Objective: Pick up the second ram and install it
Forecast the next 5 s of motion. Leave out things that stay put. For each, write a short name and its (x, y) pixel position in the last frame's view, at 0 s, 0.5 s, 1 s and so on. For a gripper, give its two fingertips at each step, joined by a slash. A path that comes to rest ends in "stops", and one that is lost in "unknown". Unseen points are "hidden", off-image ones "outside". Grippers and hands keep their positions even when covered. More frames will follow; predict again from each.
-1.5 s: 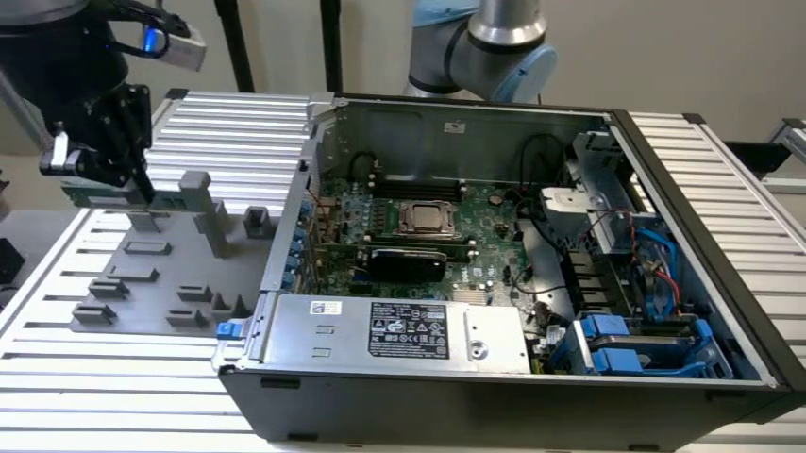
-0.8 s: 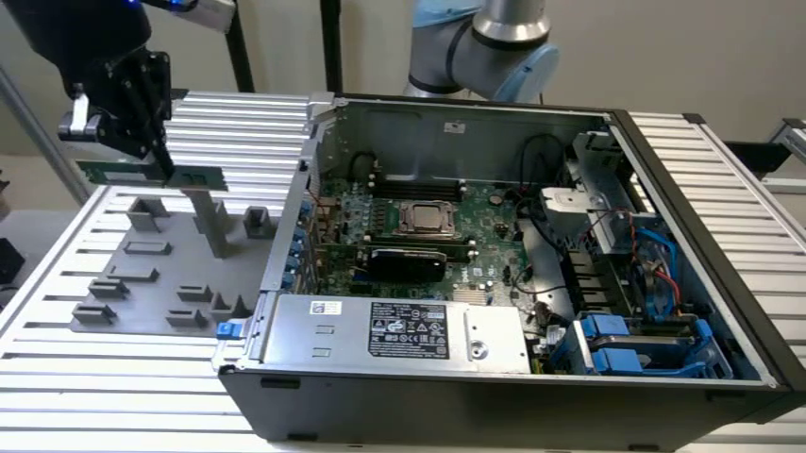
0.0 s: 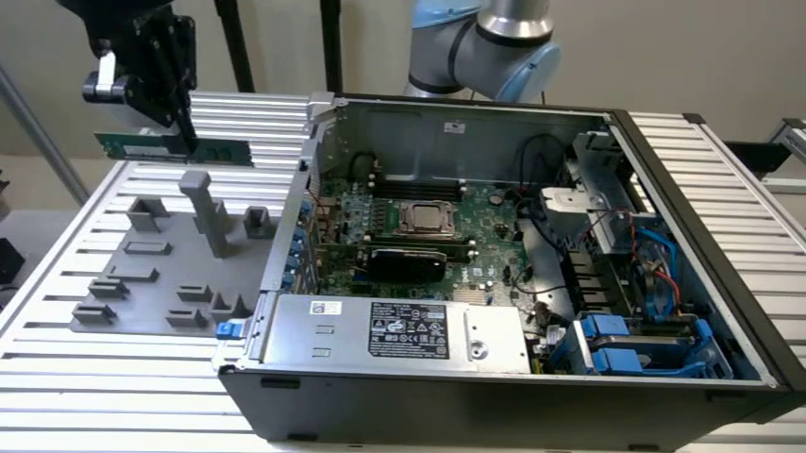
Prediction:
green RAM stick: (175, 150) (203, 149) (231, 148) (259, 147) (286, 147) (311, 149) (336, 152) (360, 155) (384, 158) (402, 161) (419, 165)
gripper: (191, 149)/(191, 149) (216, 147)/(216, 147) (243, 145)/(243, 145) (270, 145)/(270, 145) (298, 148)/(298, 148) (323, 152)/(323, 152) (348, 155)/(348, 155) (371, 157)/(371, 157) (392, 159)/(392, 159) (412, 161)/(412, 161) (428, 165)/(428, 165)

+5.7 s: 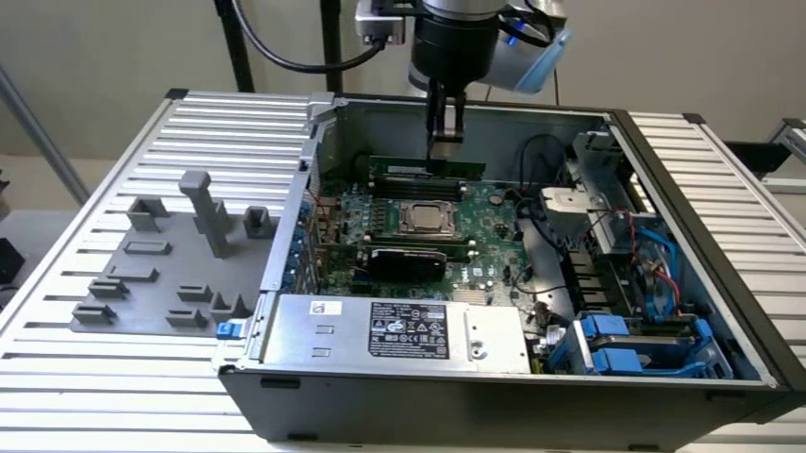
green RAM stick: (427, 169) (429, 170) (431, 172) (431, 174) (431, 174) (430, 175) (428, 179) (426, 183) (424, 187) (422, 194) (422, 201)
gripper: (435, 170)/(435, 170) (435, 169)/(435, 169) (438, 174)/(438, 174) (438, 174)/(438, 174) (438, 174)/(438, 174) (438, 174)/(438, 174) (437, 178)/(437, 178) (434, 183)/(434, 183) (431, 189)/(431, 189) (431, 195)/(431, 195) (430, 201)/(430, 201)

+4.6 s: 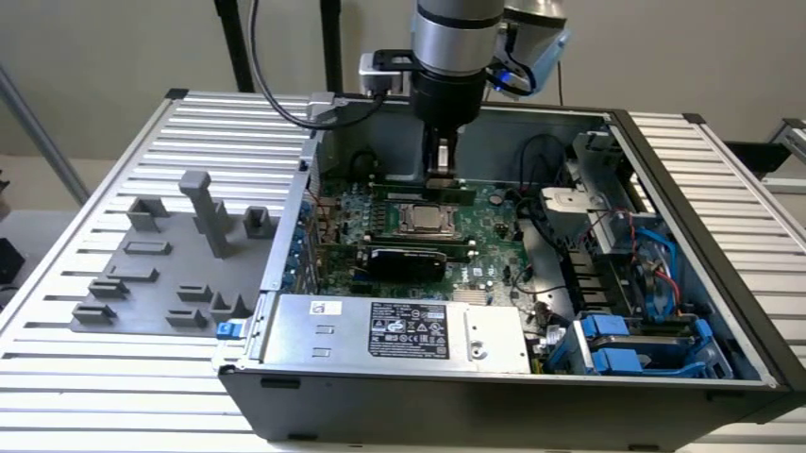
green RAM stick: (422, 195) (422, 202) (422, 208) (422, 214) (421, 220) (420, 226) (419, 231) stops
gripper: (431, 196)/(431, 196) (430, 202)/(430, 202) (429, 208)/(429, 208) (429, 214)/(429, 214) (428, 220)/(428, 220) (427, 226)/(427, 226) (427, 229)/(427, 229) stops

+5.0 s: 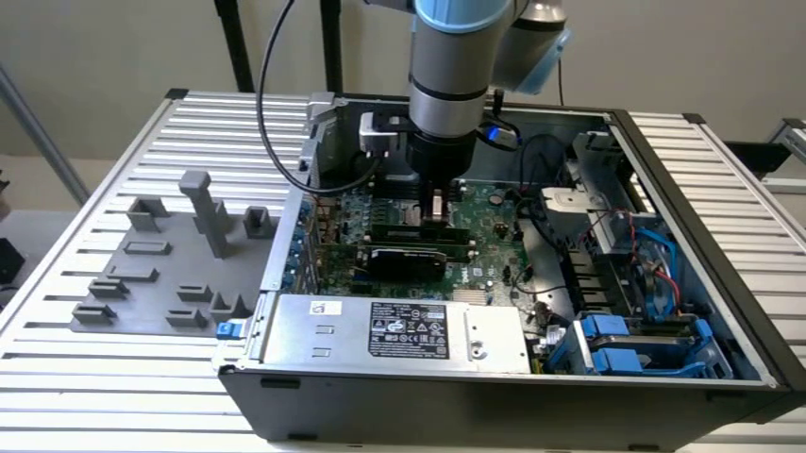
gripper: (428, 234)/(428, 234) (428, 234)/(428, 234) (428, 235)/(428, 235) (428, 235)/(428, 235) (428, 235)/(428, 235) (427, 235)/(427, 235) (427, 235)/(427, 235) (427, 236)/(427, 236) (427, 208)/(429, 254) (427, 206)/(430, 253) (427, 201)/(430, 248)

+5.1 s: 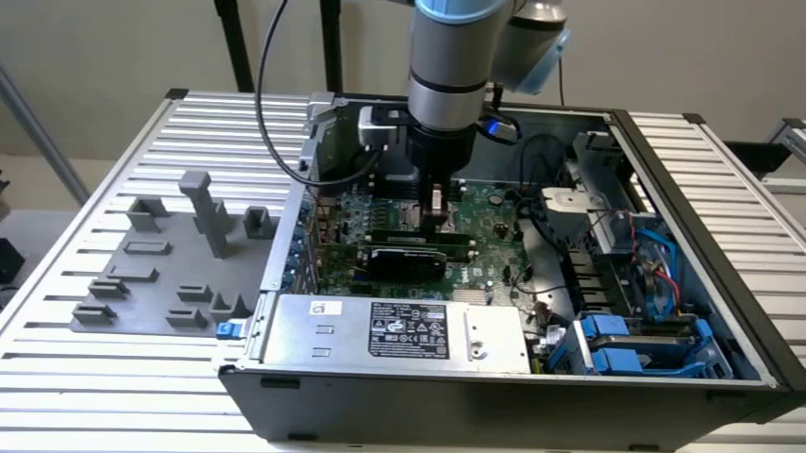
gripper: (427, 201)/(430, 248) (426, 198)/(429, 245) (425, 226)/(425, 226) (425, 226)/(425, 226) (425, 226)/(425, 226) (425, 226)/(425, 226) (424, 227)/(424, 227) (424, 230)/(424, 230) (423, 234)/(423, 234) (423, 233)/(423, 233) (424, 226)/(424, 226)

